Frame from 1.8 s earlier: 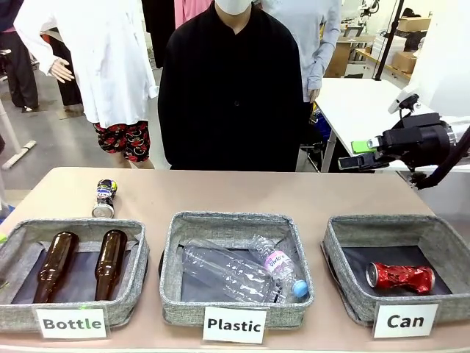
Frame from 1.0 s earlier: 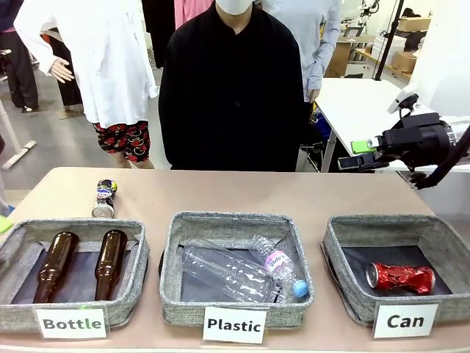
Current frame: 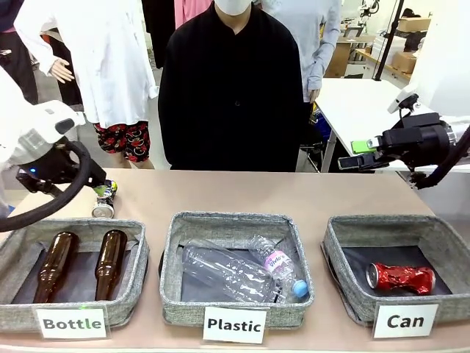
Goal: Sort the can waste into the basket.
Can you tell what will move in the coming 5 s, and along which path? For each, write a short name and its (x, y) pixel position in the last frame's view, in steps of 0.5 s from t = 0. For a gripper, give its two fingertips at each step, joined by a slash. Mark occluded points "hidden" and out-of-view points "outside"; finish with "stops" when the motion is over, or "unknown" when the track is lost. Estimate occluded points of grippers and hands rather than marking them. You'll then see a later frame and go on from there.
crushed black and yellow can: (105, 199) (105, 199) (105, 199) (105, 199) (105, 199) (104, 199) (98, 200) (85, 202) (72, 204) (69, 203) (161, 196)
gray basket labeled Bottle: (66, 274) (66, 274) (66, 274) (66, 274) (66, 274) (66, 274) (66, 275) (64, 280) (63, 284) stops
brown glass bottle: (55, 268) (55, 268) (55, 268) (55, 268) (55, 268) (55, 268) (55, 269) (53, 273) (52, 277) stops
brown glass bottle: (109, 265) (109, 265) (109, 265) (109, 265) (109, 265) (109, 265) (108, 267) (106, 272) (103, 276) stops
robot's left gripper: (102, 194)/(64, 196) (103, 189)/(65, 192) (113, 178)/(79, 180) (120, 190)/(87, 191) (114, 205)/(92, 205) (111, 204)/(100, 204) (111, 200)/(98, 200) (102, 206)/(89, 205) (85, 197)/(78, 196) (81, 209)/(75, 207) (154, 193)/(151, 187)
robot's right gripper: (340, 165)/(352, 148) (340, 165)/(352, 148) (340, 165)/(352, 148) (340, 165)/(352, 148) (340, 165)/(352, 148) (340, 165)/(352, 148) (340, 165)/(352, 148) (340, 165)/(352, 148) (340, 165)/(352, 148) (340, 165)/(352, 148) (418, 172)/(427, 159)

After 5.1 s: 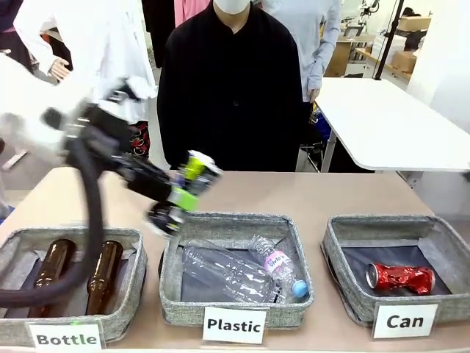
crushed black and yellow can: (184, 194) (330, 199) (402, 212) (394, 222) (395, 235) (380, 259) (375, 253) stops
crushed red can: (400, 278) (400, 278) (400, 278) (400, 278) (411, 280) (426, 283) stops
robot's left gripper: (184, 201)/(181, 194) (344, 210)/(334, 198) (409, 244)/(401, 228) (403, 234)/(395, 219) (416, 238)/(397, 208) (423, 234)/(400, 200) (370, 209)/(344, 182) (272, 155)/(246, 149) (154, 119)/(140, 146) (36, 115)/(47, 155) (29, 116)/(44, 156)
robot's right gripper: (455, 179)/(463, 167) outside outside outside outside outside outside (451, 199)/(461, 190) (364, 178)/(365, 156) (376, 155)/(380, 123) (383, 155)/(386, 122)

